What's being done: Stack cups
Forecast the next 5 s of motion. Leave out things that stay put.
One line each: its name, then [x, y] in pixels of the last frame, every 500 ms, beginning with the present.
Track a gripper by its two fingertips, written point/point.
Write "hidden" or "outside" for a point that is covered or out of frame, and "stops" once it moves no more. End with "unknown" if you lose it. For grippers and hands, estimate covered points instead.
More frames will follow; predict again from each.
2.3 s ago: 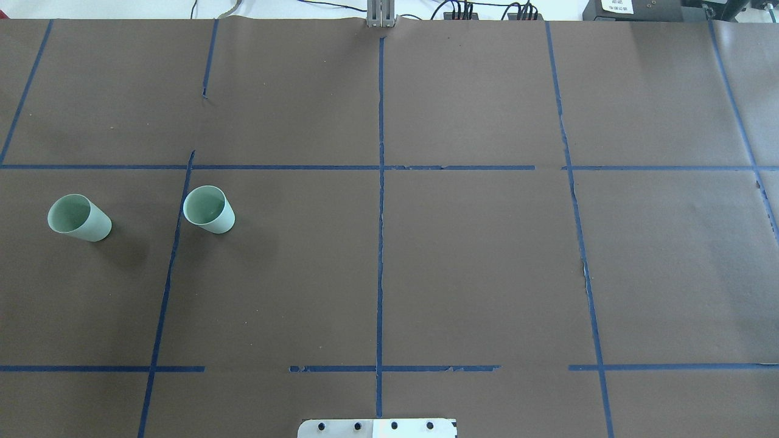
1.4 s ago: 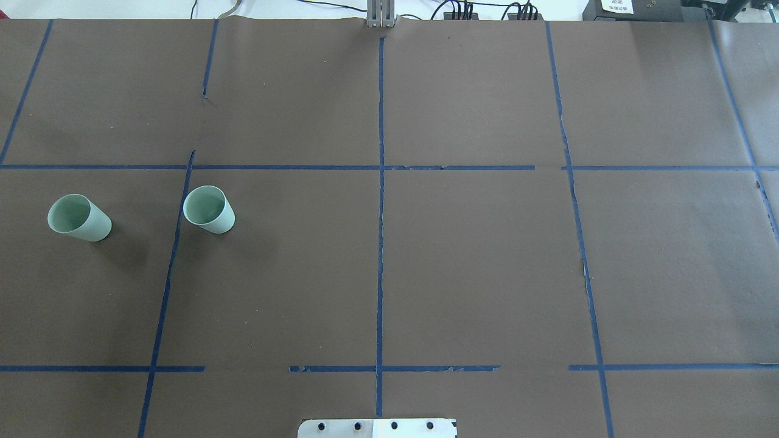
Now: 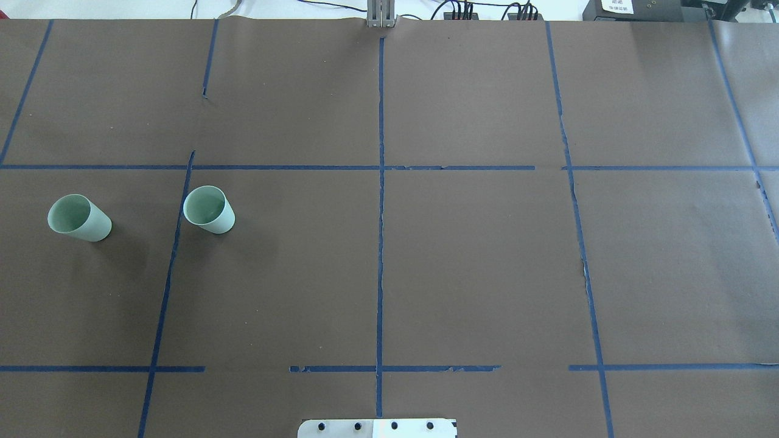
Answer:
pale green cup: [80, 218] [80, 218] [80, 218] [81, 217] [81, 216] [81, 214] [114, 202] [154, 187] [191, 173] [192, 179] [192, 183]
robot's left gripper: outside outside/[40, 190] [14, 210]/[60, 209] [28, 213]/[65, 213] [42, 215]/[72, 215] [61, 218]/[63, 218] [58, 189]/[60, 189] [123, 167]/[124, 167] [171, 183]/[173, 183] [173, 188]/[175, 187] [172, 193]/[174, 193]

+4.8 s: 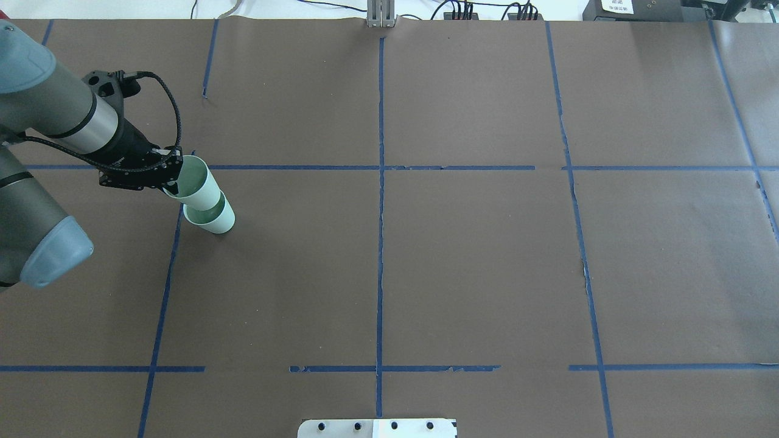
pale green cup: [192, 183] [192, 185] [199, 195] [206, 207] stops
robot's left gripper: [172, 192]/[174, 191] [172, 194]/[174, 194] [168, 197]/[179, 195] [135, 201]/[172, 195] [3, 173]/[48, 180] outside outside outside outside outside outside

